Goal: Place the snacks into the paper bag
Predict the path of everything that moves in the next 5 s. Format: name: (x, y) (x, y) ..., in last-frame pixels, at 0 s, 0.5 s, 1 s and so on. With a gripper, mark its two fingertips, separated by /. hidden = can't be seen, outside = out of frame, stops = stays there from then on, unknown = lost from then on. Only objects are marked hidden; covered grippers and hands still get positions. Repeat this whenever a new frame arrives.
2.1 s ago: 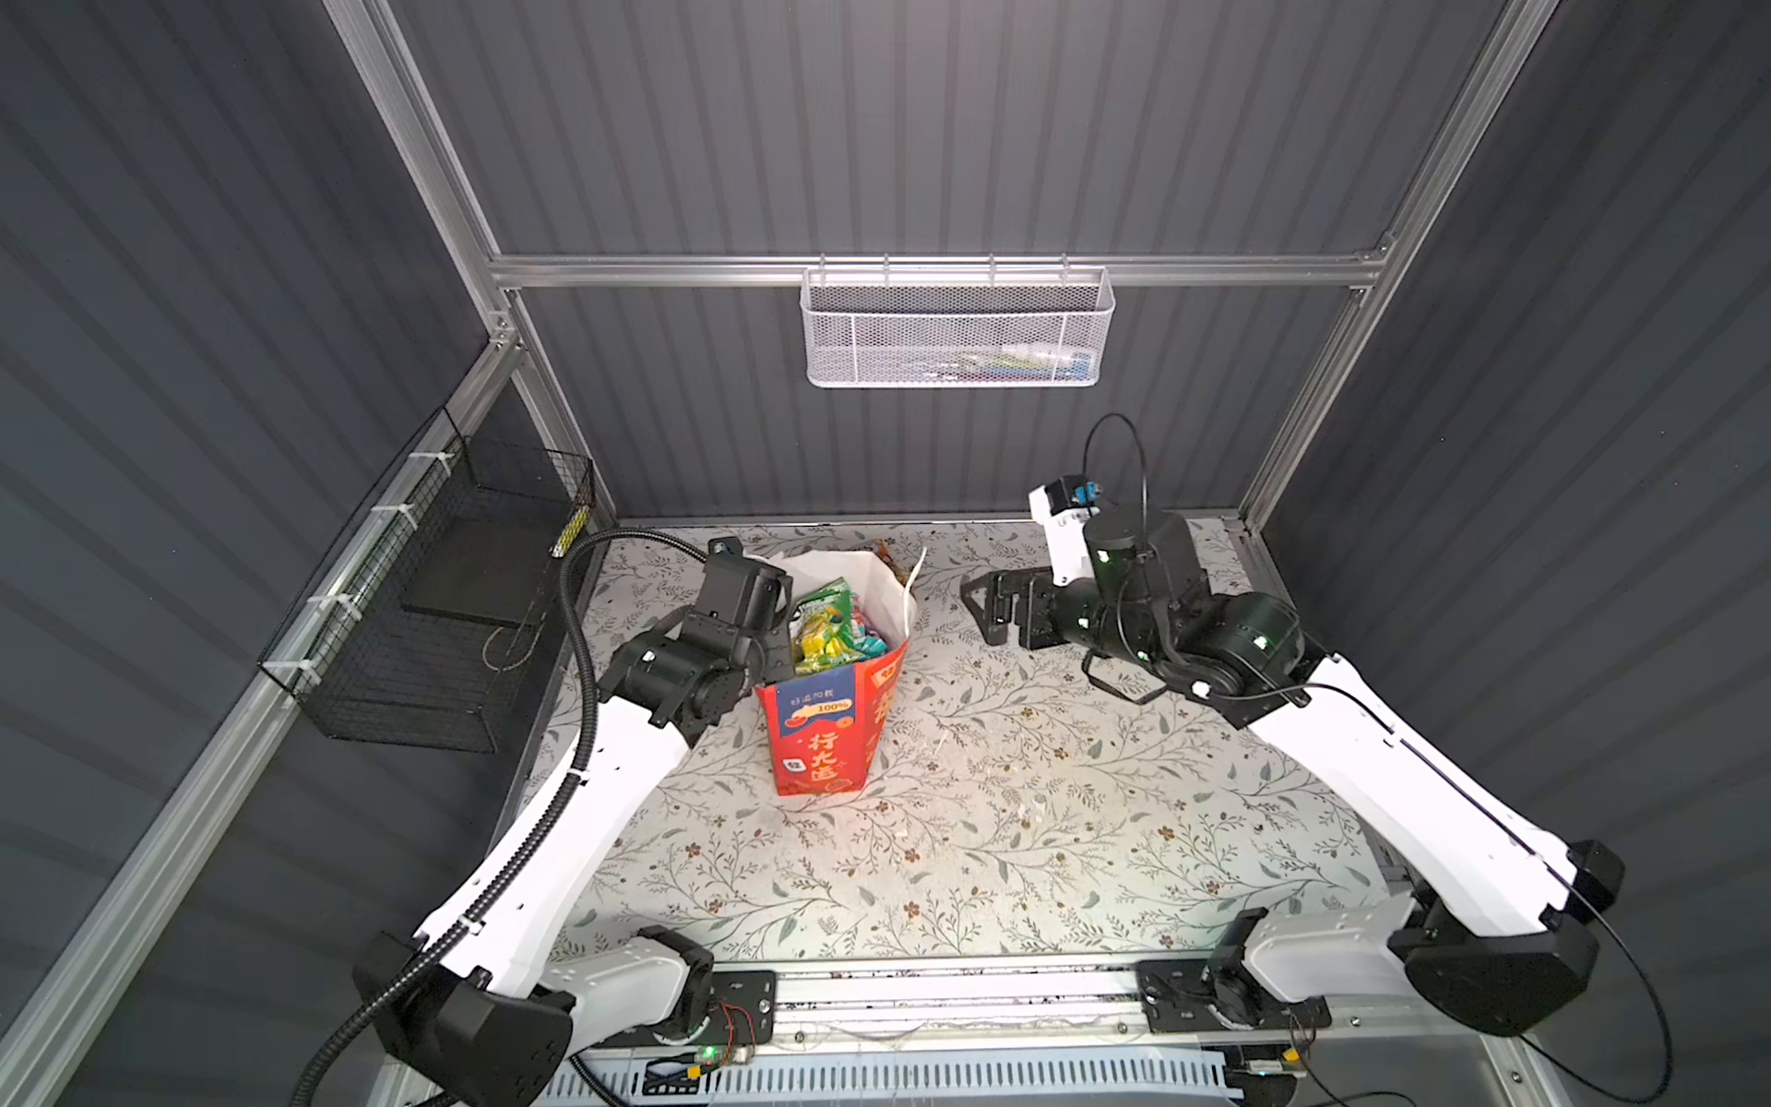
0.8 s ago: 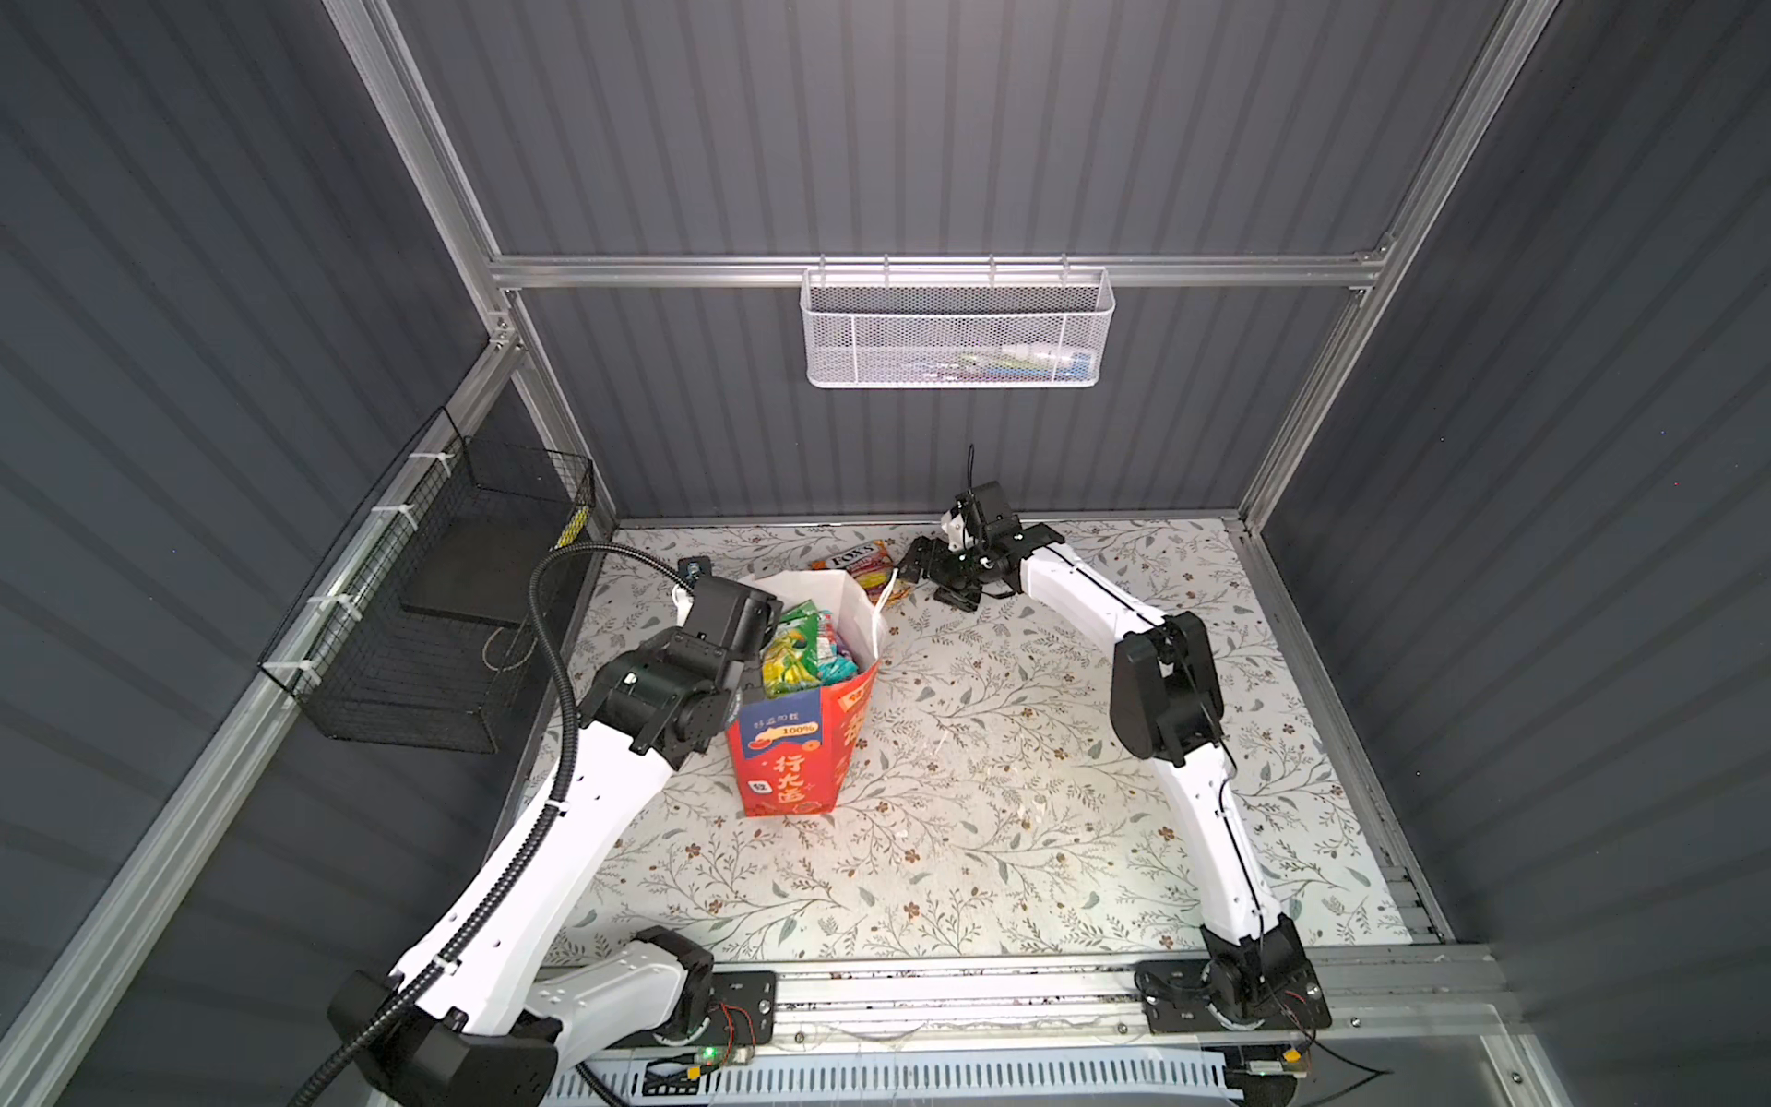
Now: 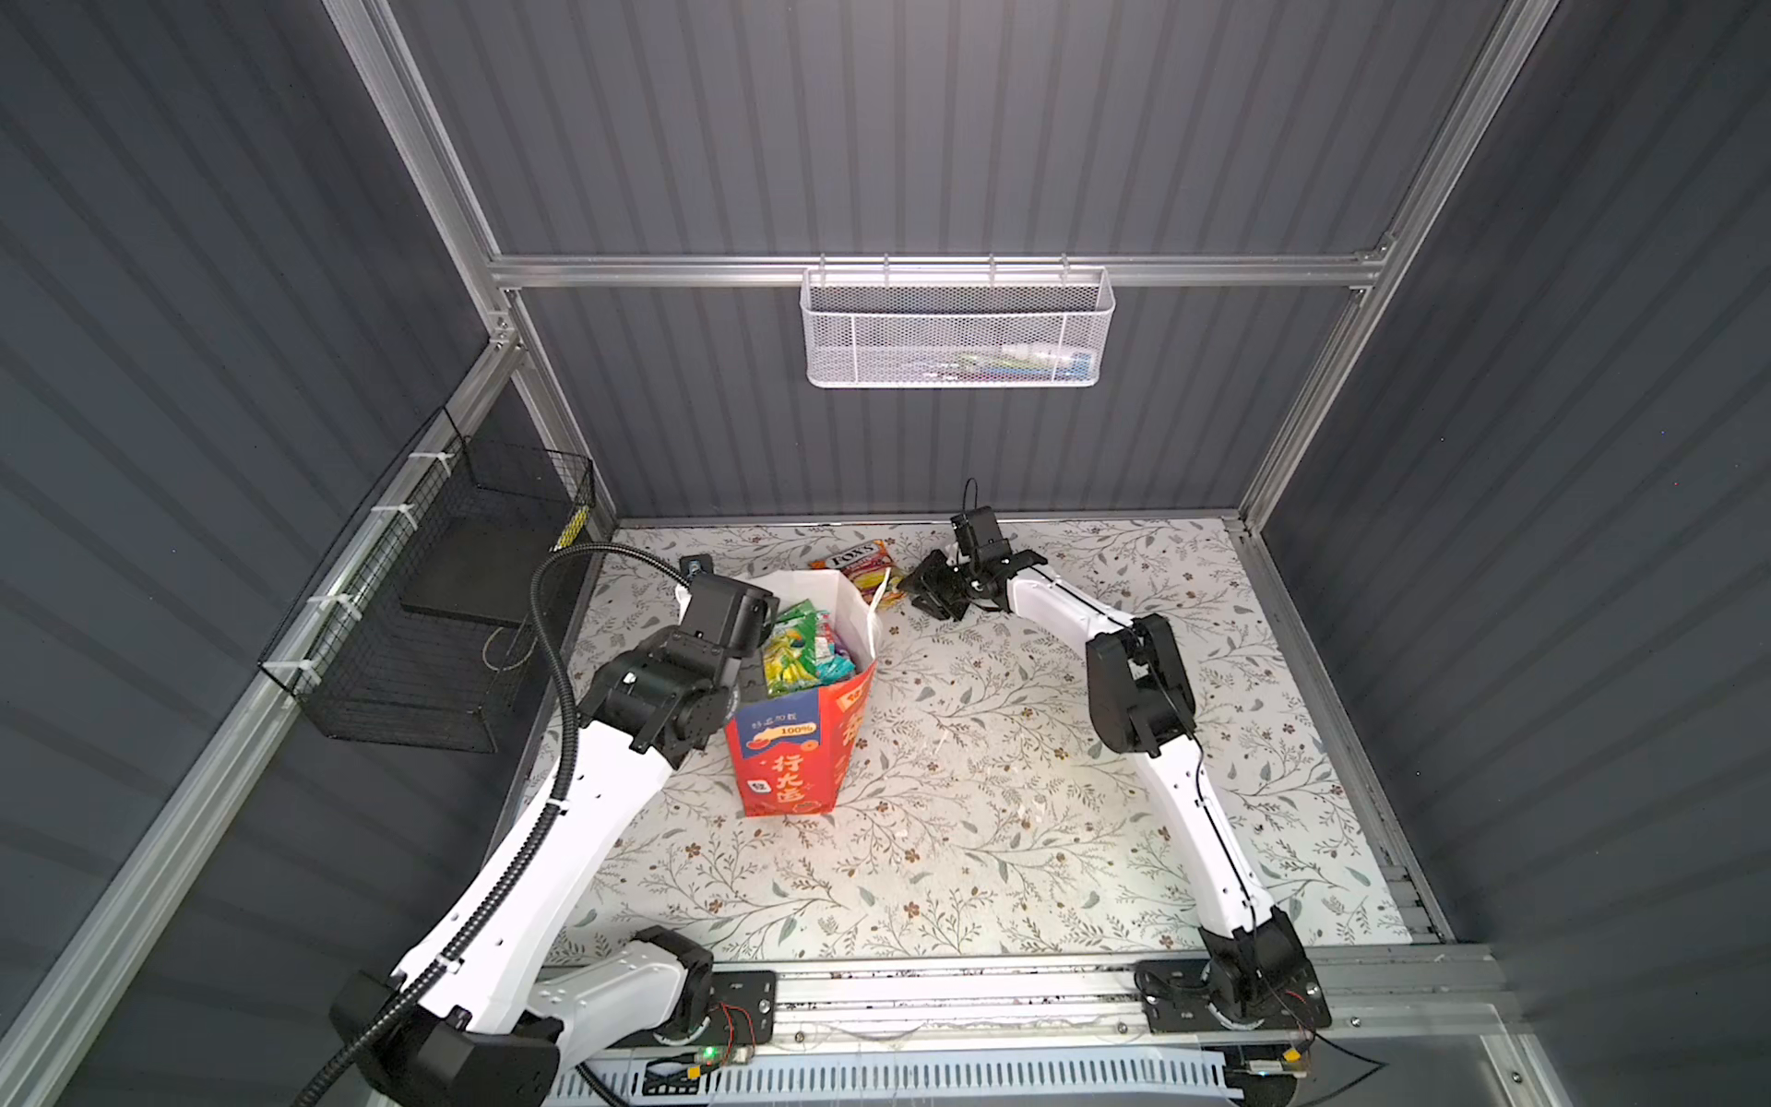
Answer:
orange snack packet: (861, 570) (861, 570) (868, 571) (923, 595) (987, 608) (957, 577) (898, 556) (827, 565) (830, 611) (823, 633) (817, 656)
robot's right gripper: (898, 579)/(911, 594) (900, 574)/(906, 587) (902, 577)/(902, 577) (951, 556)/(951, 557) (997, 563)/(997, 563) (1005, 526)/(1005, 526) (942, 471)/(942, 472) (834, 511)/(834, 511) (823, 571)/(824, 571) (806, 580)/(806, 580) (797, 601)/(797, 602)

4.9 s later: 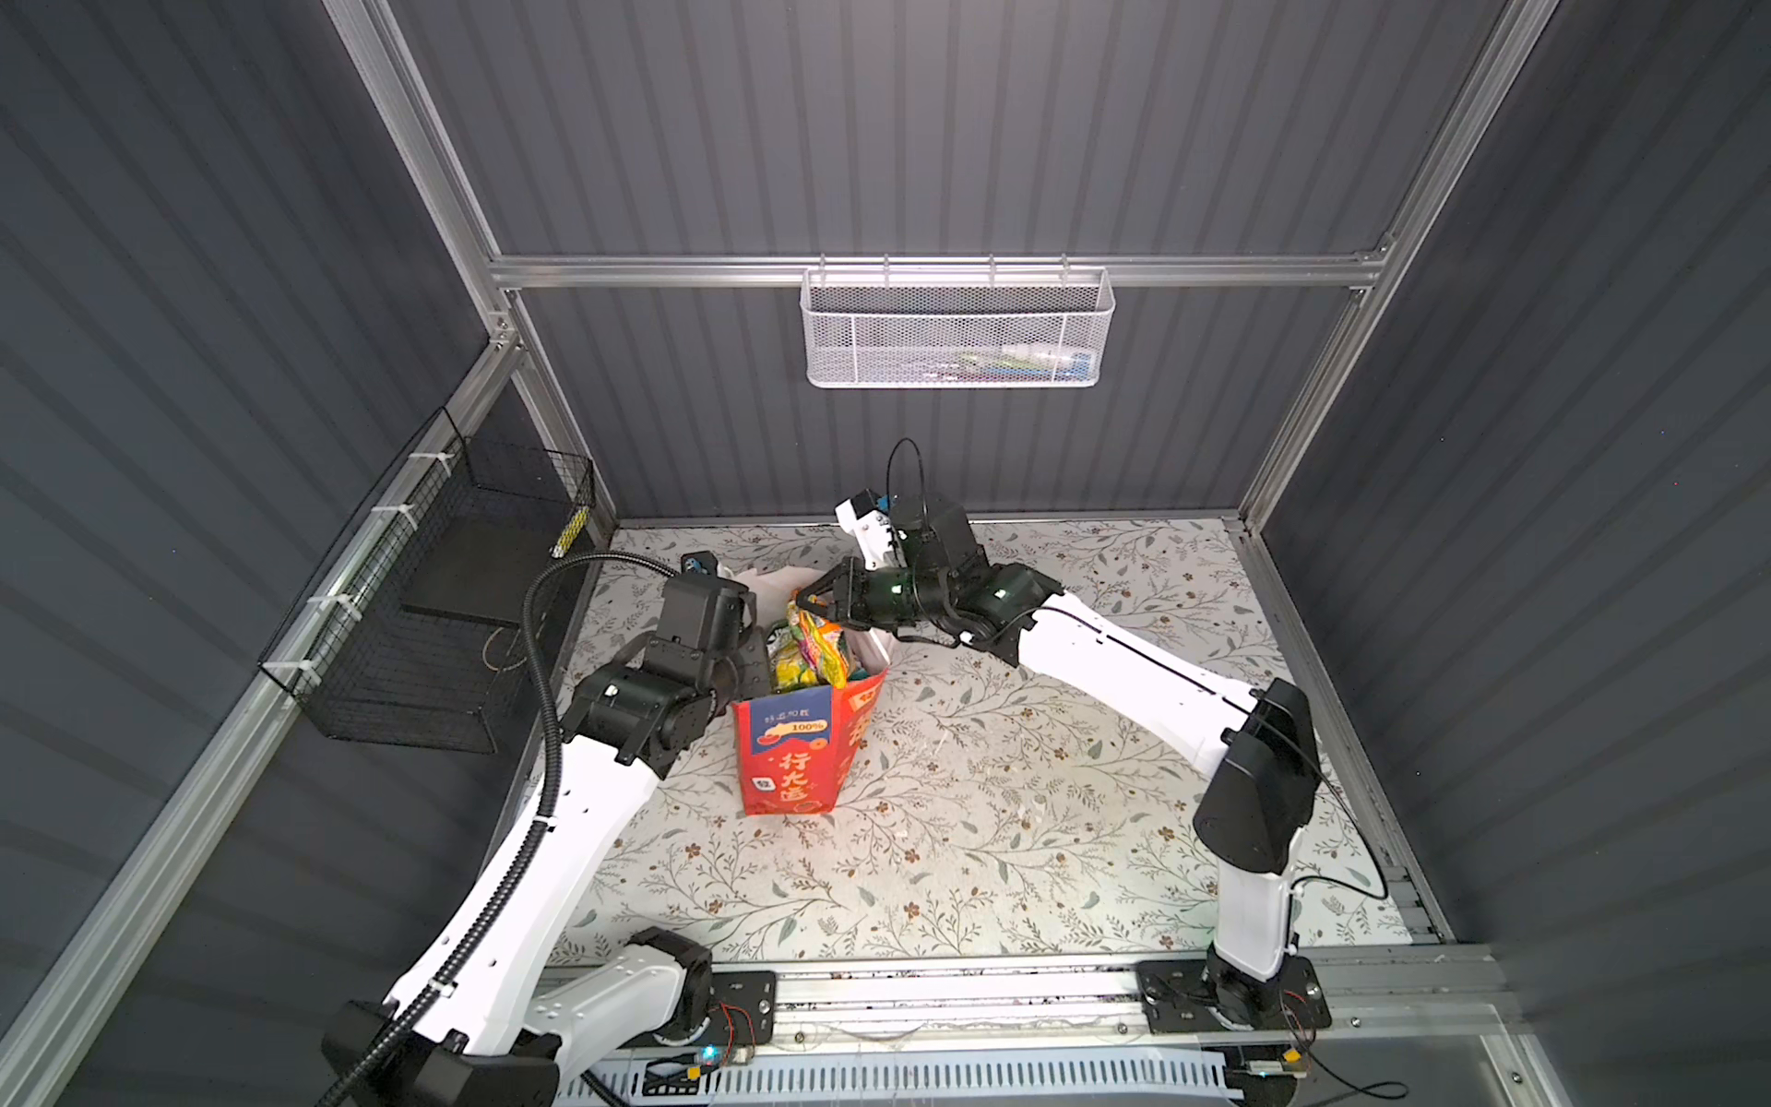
red paper bag: (808, 695) (808, 695) (808, 695) (807, 695) (802, 695) (801, 695) (800, 695) (800, 695) (802, 695) (798, 699) (888, 680)
orange snack packet: (819, 653) (811, 670) (802, 655) (793, 642) (800, 653) (805, 665) (804, 659) (805, 650) (807, 648) (808, 650) (893, 630)
robot's left gripper: (739, 650)/(740, 650) (738, 650)/(739, 650) (738, 650)/(739, 650) (738, 650)/(739, 650) (724, 651)/(725, 651) (708, 657)/(709, 656) (704, 659)/(705, 659) (704, 659)/(705, 659) (705, 659)/(706, 659) (715, 660)/(716, 660) (816, 618)/(817, 617)
robot's right gripper: (797, 598)/(798, 598) (756, 618)/(781, 617) (837, 619)/(850, 616) (799, 655)/(815, 650) (791, 650)/(824, 637) (748, 643)/(778, 630) (745, 659)/(790, 639) (851, 620)/(914, 598) (832, 603)/(880, 603) (836, 587)/(836, 587) (943, 568)/(944, 568)

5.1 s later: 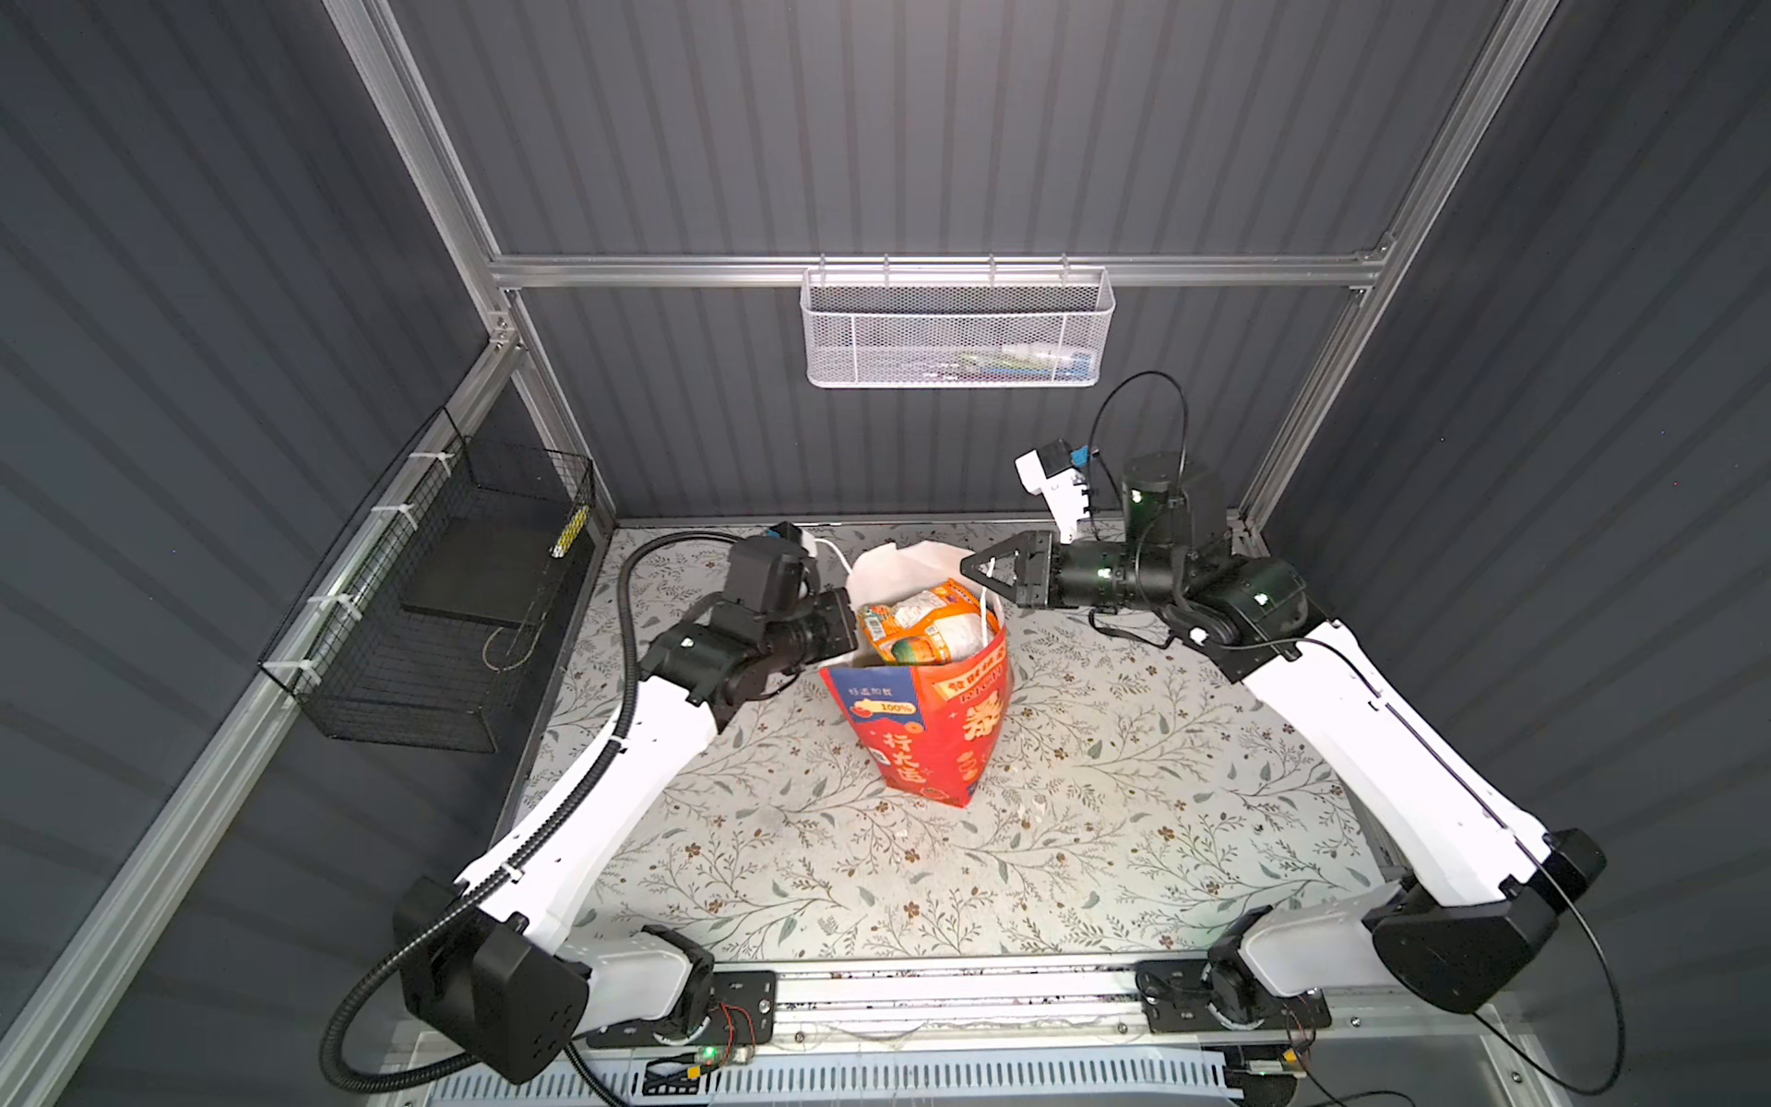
red paper bag: (921, 673) (949, 691) (957, 697) (964, 700) (962, 698) (954, 692) (953, 684) (949, 676) (956, 665) (943, 681) (941, 684)
orange snack packet: (924, 623) (954, 646) (962, 653) (969, 656) (968, 654) (961, 649) (955, 642) (949, 631) (954, 616) (942, 641) (941, 645)
robot's left gripper: (854, 618)/(855, 618) (867, 626)/(902, 623) (839, 591)/(899, 593) (818, 588)/(875, 589) (843, 595)/(877, 594) (935, 572)/(936, 572) (909, 560)/(910, 560) (911, 577)/(912, 577) (902, 555)/(903, 555) (869, 583)/(901, 582) (822, 594)/(898, 590)
robot's right gripper: (961, 568)/(962, 568) (977, 590)/(977, 590) (999, 594)/(1000, 594) (1013, 610)/(1014, 610) (1016, 611)/(1016, 611) (995, 564)/(995, 564) (1006, 527)/(1007, 527) (994, 577)/(995, 577) (990, 526)/(991, 526) (1000, 584)/(1004, 586) (1013, 578)/(1042, 602)

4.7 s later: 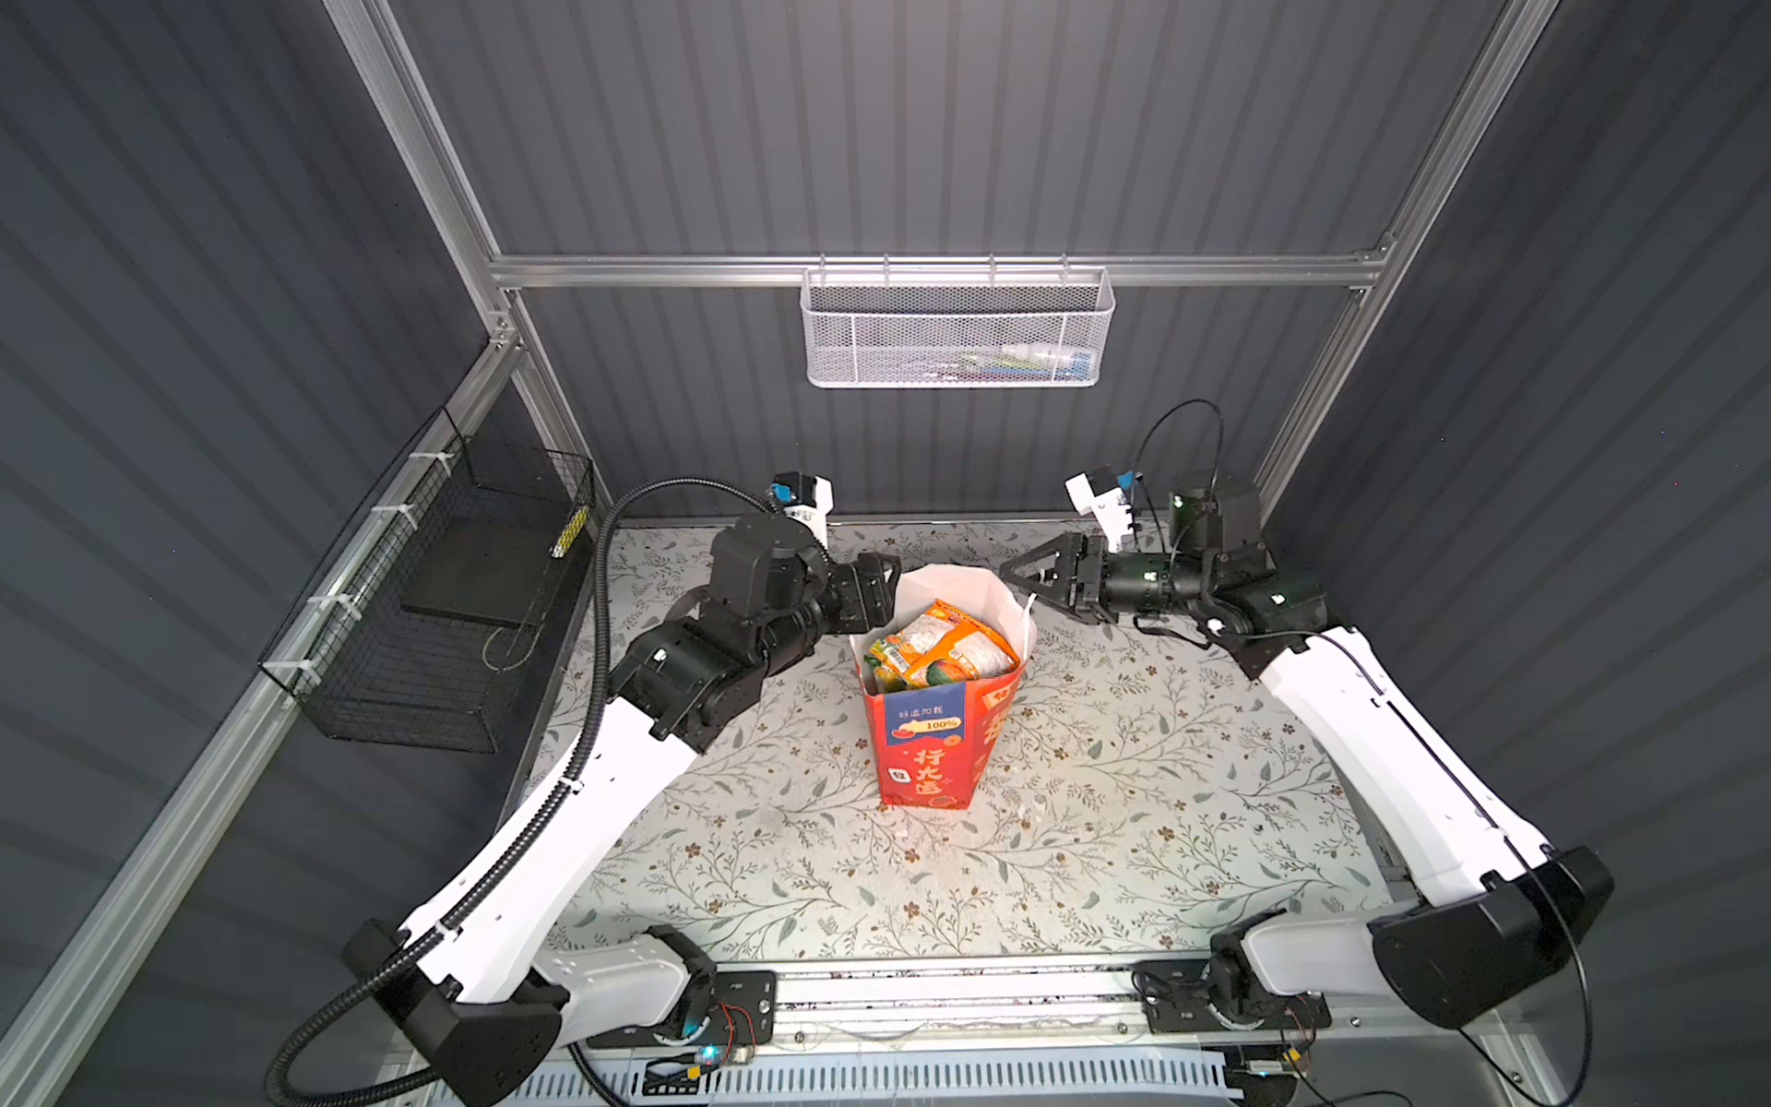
robot's left gripper: (841, 569)/(899, 565) (793, 594)/(872, 589) (716, 672)/(796, 654) (664, 683)/(733, 657) (644, 707)/(709, 684) (663, 686)/(729, 670) stops
robot's right gripper: (1003, 574)/(1020, 584) (1046, 573)/(1078, 594) (1142, 613)/(1206, 636) (1160, 619)/(1227, 643) (1169, 640)/(1237, 659) (1155, 653)/(1224, 661) (1149, 655)/(1218, 660) stops

